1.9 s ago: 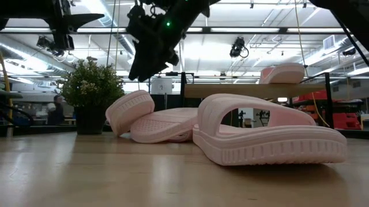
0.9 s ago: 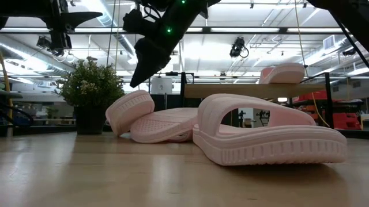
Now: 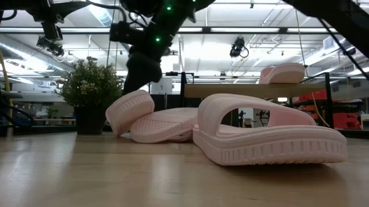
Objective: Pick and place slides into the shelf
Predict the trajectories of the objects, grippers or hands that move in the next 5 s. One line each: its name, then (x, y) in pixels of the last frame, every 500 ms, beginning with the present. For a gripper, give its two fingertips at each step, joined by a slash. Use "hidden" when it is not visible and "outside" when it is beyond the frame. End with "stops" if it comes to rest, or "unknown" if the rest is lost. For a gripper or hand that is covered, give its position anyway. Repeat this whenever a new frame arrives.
pink slide sandal: (130, 113) (130, 114) (131, 112) (129, 79) (133, 23) (165, 12) (190, 19) (210, 34) (225, 48) (239, 62) (242, 63)
robot's left gripper: (90, 3)/outside (91, 4)/outside (91, 4)/outside (91, 4)/outside (91, 5)/outside (91, 5)/outside (91, 6)/outside (91, 6)/outside (94, 11)/outside (99, 24)/(98, 6) (104, 32)/(105, 15)
robot's right gripper: (125, 94)/(126, 86) (132, 109)/(131, 100) (134, 102)/(134, 101) (134, 75)/(134, 75) (143, 22)/(144, 22) (181, 19)/(181, 19) (201, 20)/(201, 20) (230, 40)/(230, 40) (241, 57)/(241, 57) (241, 67)/(241, 67) (242, 68)/(242, 68)

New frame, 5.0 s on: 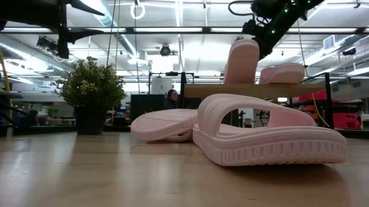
pink slide sandal: (242, 63) (248, 64) (254, 66) (257, 67) (258, 68) (258, 69) (261, 71) (260, 72) (262, 75) stops
pink slide sandal: (283, 74) (284, 74) (286, 74) (288, 74) (289, 74) (290, 75) (292, 75) stops
robot's right gripper: (242, 68)/(242, 68) (248, 70)/(248, 70) (254, 70)/(254, 70) (257, 72)/(257, 71) (260, 72)/(260, 72) (260, 72)/(260, 72) (261, 71)/(261, 71) (262, 73)/(262, 73) (265, 76)/(265, 74) (258, 62)/(259, 62) (239, 58)/(238, 60)

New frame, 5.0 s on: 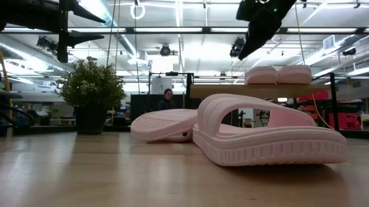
pink slide sandal: (269, 131) (269, 131) (269, 131) (269, 131) (269, 131) (269, 131) (269, 131) (274, 110) (283, 75) (229, 8) (216, 15)
robot's left gripper: (105, 36)/(106, 22) (105, 36)/(106, 23) (108, 30)/(107, 13) (104, 38)/(104, 19) (81, 32)/(78, 8) (73, 28)/(67, 3) (73, 29)/(68, 3) (73, 30)/(67, 4) (72, 35)/(67, 10) stops
robot's right gripper: (239, 58)/(238, 60) (238, 55)/(238, 55) (264, 47)/(264, 47) (284, 4)/(283, 6) outside/(238, 15) (233, 33)/(224, 61) (224, 79)/(217, 99) (241, 91)/(232, 109) (245, 39)/(244, 41) outside (211, 4)/(210, 5)

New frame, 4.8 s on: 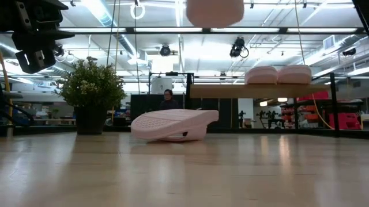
pink slide sandal: (262, 75) (262, 75) (262, 75) (263, 75) (268, 75) (272, 75) (274, 74) stops
pink slide sandal: (215, 5) (216, 32) (221, 50) (229, 65) (235, 72) (239, 72) (241, 70) (244, 68) stops
pink slide sandal: (295, 75) (295, 75) (295, 75) (295, 75) (299, 75) (302, 75) (303, 75) (304, 75) stops
robot's left gripper: (72, 35)/(66, 10) (79, 38)/(75, 14) (85, 41)/(83, 19) (87, 42)/(85, 21) stops
robot's right gripper: outside (212, 24)/(212, 24) (218, 34)/(218, 34) (226, 60)/(226, 60) (232, 64)/(232, 64) (238, 65)/(238, 65) (241, 62)/(240, 62) (241, 59)/(241, 59) (245, 57)/(245, 57) (245, 56)/(245, 56) (233, 54)/(233, 55)

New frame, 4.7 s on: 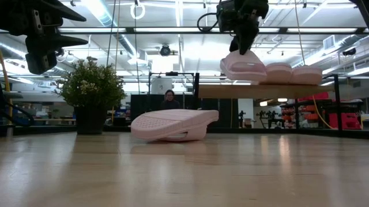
pink slide sandal: (244, 66) (243, 68) (241, 70) (240, 72) (240, 73) stops
robot's left gripper: (87, 42)/(85, 21) (87, 42)/(85, 21) (87, 42)/(85, 21) (87, 42)/(85, 21) (87, 42)/(85, 21) (87, 42)/(85, 21) (87, 42)/(85, 21) (87, 42)/(85, 21) (87, 42)/(85, 21) (86, 42)/(85, 20) (82, 40)/(79, 17)
robot's right gripper: (244, 54)/(243, 55) (226, 55)/(226, 55) (236, 58)/(236, 58) (237, 62)/(237, 63) (235, 64)/(234, 65) (236, 66)/(235, 68) (240, 67)/(238, 70) (231, 55)/(229, 59) (216, 47)/(213, 51) (208, 58)/(201, 61) (206, 62)/(200, 64)

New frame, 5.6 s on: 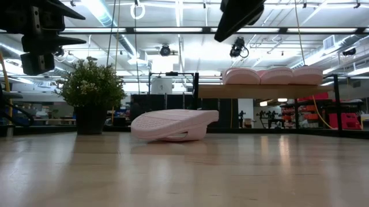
pink slide sandal: (174, 125) (174, 125) (174, 125) (175, 125) (176, 125) (177, 125) (171, 106) (160, 75) (170, 24) (199, 45) (204, 61)
robot's left gripper: (85, 42)/(84, 20) (93, 66)/(98, 47) (109, 89)/(117, 69) (119, 112)/(131, 91) (141, 130)/(157, 106) (148, 136)/(164, 112) (170, 129)/(177, 119) (154, 85)/(157, 80) (168, 7)/(171, 3) (207, 32)/(210, 29) (202, 44)/(204, 42)
robot's right gripper: (222, 34)/(218, 42) (209, 29)/(210, 37) (202, 38)/(203, 44) (204, 36)/(204, 44) (199, 29)/(199, 39) (200, 23)/(201, 34) (199, 25)/(200, 34) outside outside outside outside

